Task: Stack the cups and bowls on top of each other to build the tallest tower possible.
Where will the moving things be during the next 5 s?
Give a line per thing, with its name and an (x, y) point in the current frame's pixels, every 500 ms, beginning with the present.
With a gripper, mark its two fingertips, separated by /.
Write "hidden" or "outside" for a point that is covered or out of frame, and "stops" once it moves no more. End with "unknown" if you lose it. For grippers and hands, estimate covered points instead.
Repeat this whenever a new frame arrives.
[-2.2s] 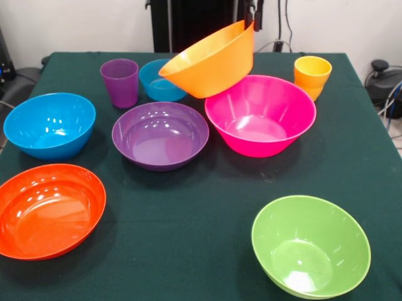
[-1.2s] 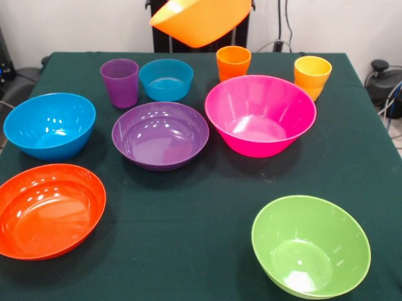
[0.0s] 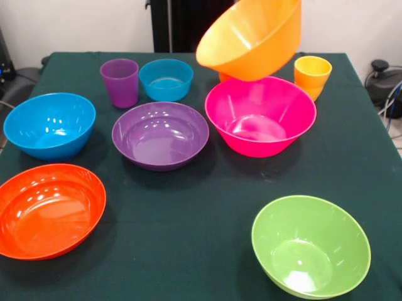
yellow-orange bowl: (251, 35) (256, 53) (251, 70) (240, 86) (242, 101) (242, 101) (242, 101) (259, 112) (264, 116) stops
pink bowl: (260, 115) (260, 115) (260, 115) (260, 115) (254, 115) (251, 113) (250, 113) (261, 117) (264, 119) stops
shallow purple bowl: (160, 136) (160, 136) (160, 136) (160, 136) (155, 137) (154, 137) stops
gripper: outside (307, 18)/(307, 18) (303, 35)/(303, 35) (292, 52)/(292, 52) (294, 80)/(294, 80) (293, 76)/(293, 76) (290, 74)/(290, 74) (298, 74)/(274, 74) (298, 74)/(275, 74) (291, 74)/(268, 74) (293, 75)/(269, 75)

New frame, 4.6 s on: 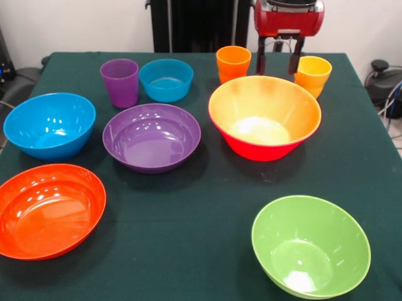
gripper: (291, 74)/(267, 74) (294, 75)/(270, 75) (298, 83)/(273, 83) (295, 90)/(271, 89) (295, 90)/(271, 89) (292, 89)/(268, 88) (293, 90)/(269, 89) (297, 91)/(272, 90) (300, 92)/(274, 90) (299, 82)/(272, 80) (302, 98)/(271, 95)

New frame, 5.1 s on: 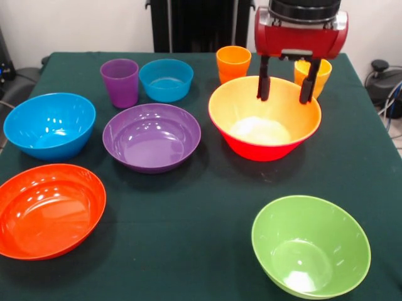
gripper: (302, 102)/(271, 100) (304, 130)/(272, 128) (305, 146)/(273, 144) (287, 145)/(255, 142) (242, 149)/(211, 145) (199, 159)/(168, 155) (195, 176)/(165, 173) (203, 183)/(173, 182) (175, 176)/(147, 174) (161, 162)/(133, 160) (149, 154)/(119, 152)

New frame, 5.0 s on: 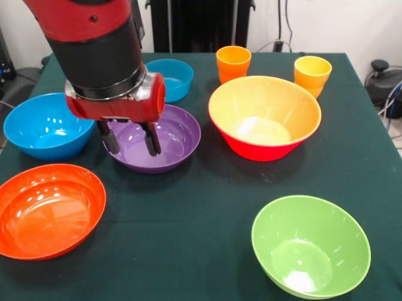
gripper: (151, 155)/(122, 153) (130, 162)/(100, 159) (121, 190)/(91, 187) (127, 214)/(98, 213) (135, 218)/(107, 217) (136, 219)/(109, 218) (134, 218)/(107, 217) (127, 207)/(99, 206) (105, 202)/(77, 200) (90, 199)/(62, 198) (93, 213)/(65, 211)

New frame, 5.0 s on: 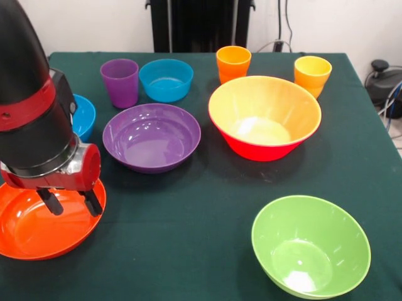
shallow red-orange bowl: (48, 212) (48, 212) (48, 212) (48, 212) (48, 212) (56, 209) (52, 209) (40, 215) (34, 219) (30, 224) (26, 230)
gripper: (94, 215)/(66, 213) (100, 218)/(72, 217) (101, 218)/(74, 217) (104, 219)/(76, 218) (120, 223)/(95, 222) (125, 225)/(101, 225) (118, 226)/(102, 226) (98, 231)/(91, 231) (97, 236)/(90, 236) (94, 237)/(87, 237) (80, 223)/(80, 223)

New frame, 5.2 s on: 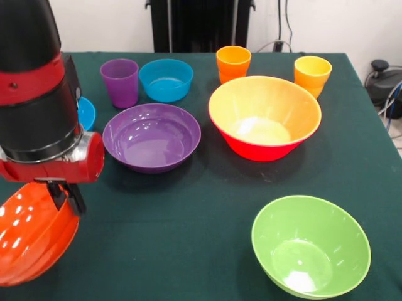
shallow red-orange bowl: (24, 233) (31, 221) (41, 201) (37, 162) (37, 125) (70, 88) (118, 55) (153, 45) (191, 38) (225, 36) (234, 26)
gripper: (76, 213)/(76, 213) (85, 202)/(85, 202) (100, 180)/(100, 180) (94, 135)/(94, 135) (88, 95)/(88, 95) (137, 55)/(137, 55) (182, 22)/(182, 22) (220, 9)/(220, 9) (260, 5)/(260, 5) (290, 9)/(290, 9) outside

